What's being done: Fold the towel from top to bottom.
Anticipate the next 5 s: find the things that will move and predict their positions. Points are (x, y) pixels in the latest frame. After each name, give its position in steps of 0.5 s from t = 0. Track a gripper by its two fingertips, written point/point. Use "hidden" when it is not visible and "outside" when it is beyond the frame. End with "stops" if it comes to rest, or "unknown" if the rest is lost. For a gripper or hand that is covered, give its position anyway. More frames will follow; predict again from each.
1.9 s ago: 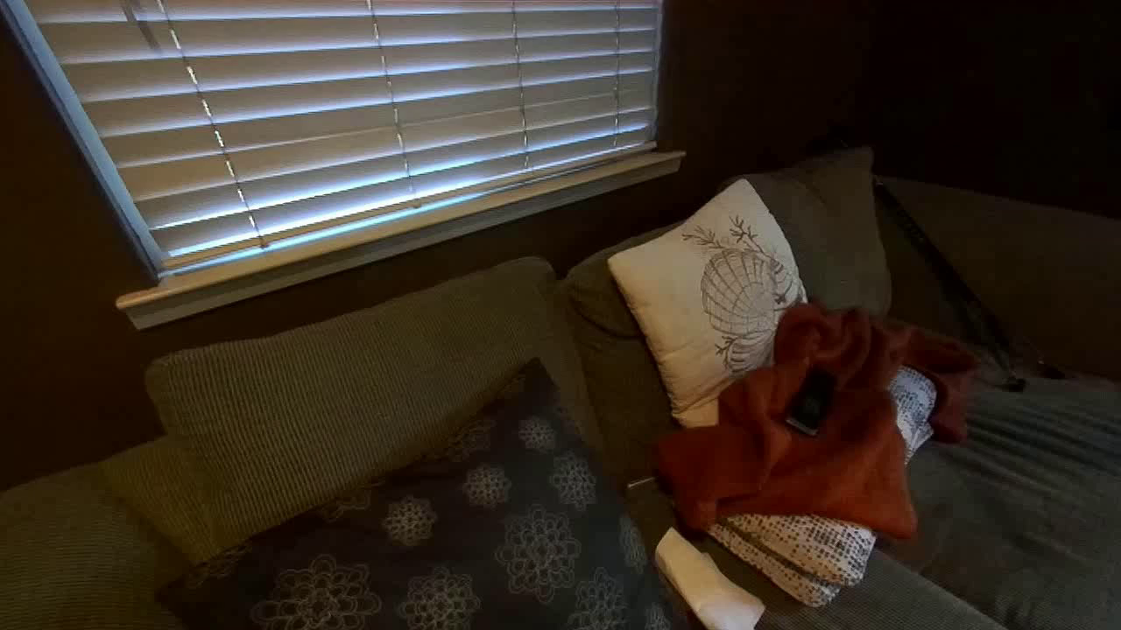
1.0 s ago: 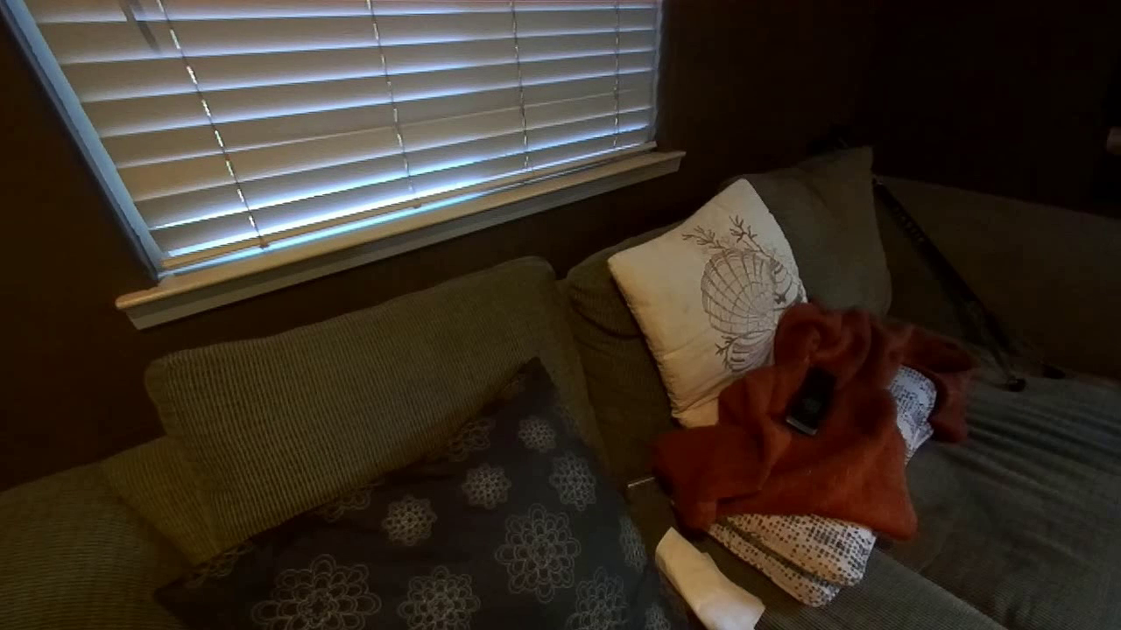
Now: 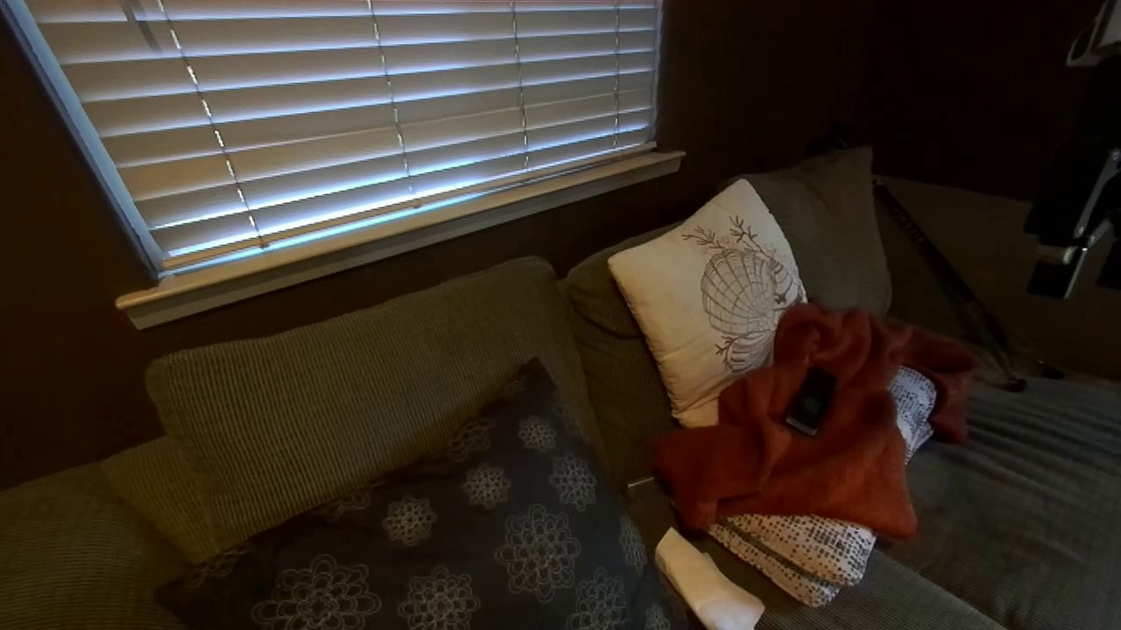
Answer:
gripper: (1114, 285)/(1049, 292) (1113, 284)/(1045, 290) (1056, 254)/(970, 255) (994, 270)/(911, 274) (926, 291)/(854, 298) (914, 296)/(844, 304) (866, 313)/(804, 317) (843, 333)/(786, 335) (824, 343)/(771, 348) (801, 355)/(751, 361) (782, 370)/(735, 375)

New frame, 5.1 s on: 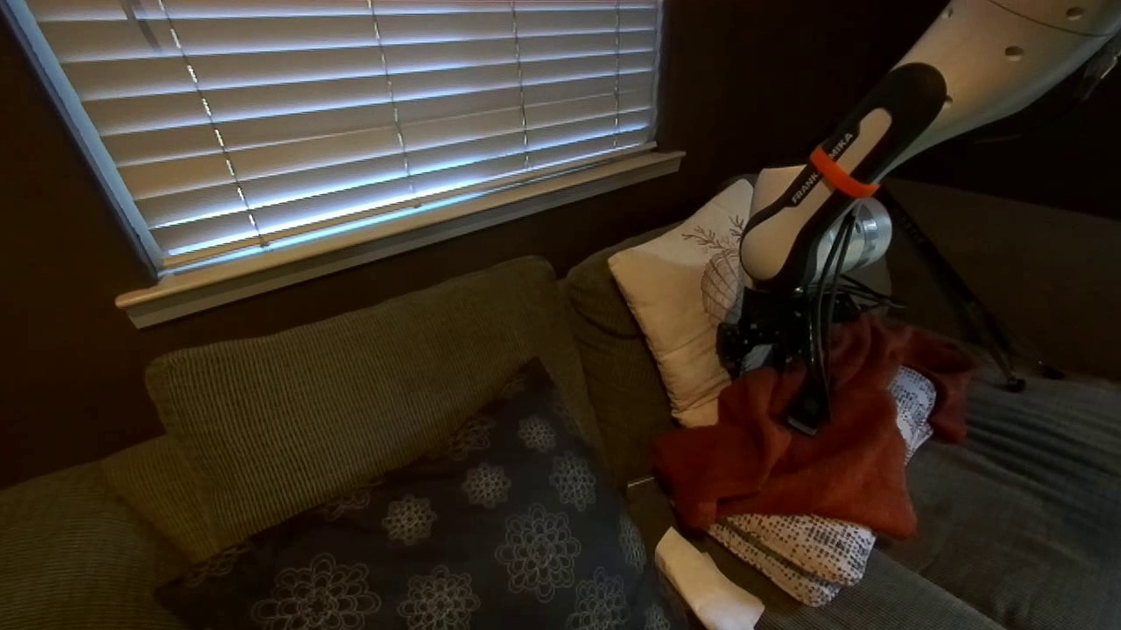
gripper: (777, 373)/(736, 378) (767, 382)/(752, 384) (764, 381)/(761, 381) (775, 379)/(773, 380) (819, 368)/(816, 368) (862, 368)/(858, 368) (892, 389)/(879, 389) (919, 372)/(868, 372) (906, 330)/(844, 335) (866, 339)/(811, 342) (849, 349)/(797, 354)

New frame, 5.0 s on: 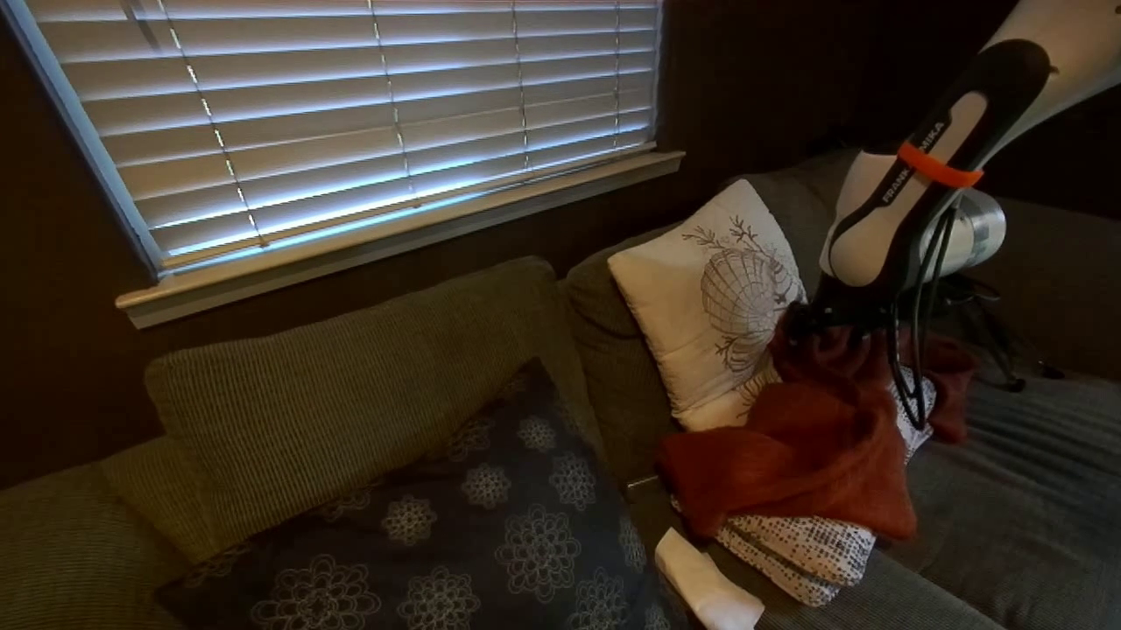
gripper: (849, 349)/(797, 354) (824, 363)/(797, 367) (812, 367)/(810, 367) (855, 377)/(854, 377) (894, 380)/(893, 380) (926, 391)/(901, 389) (945, 364)/(883, 358) (936, 333)/(866, 339) (923, 310)/(859, 327) (927, 296)/(868, 317) (931, 293)/(874, 314)

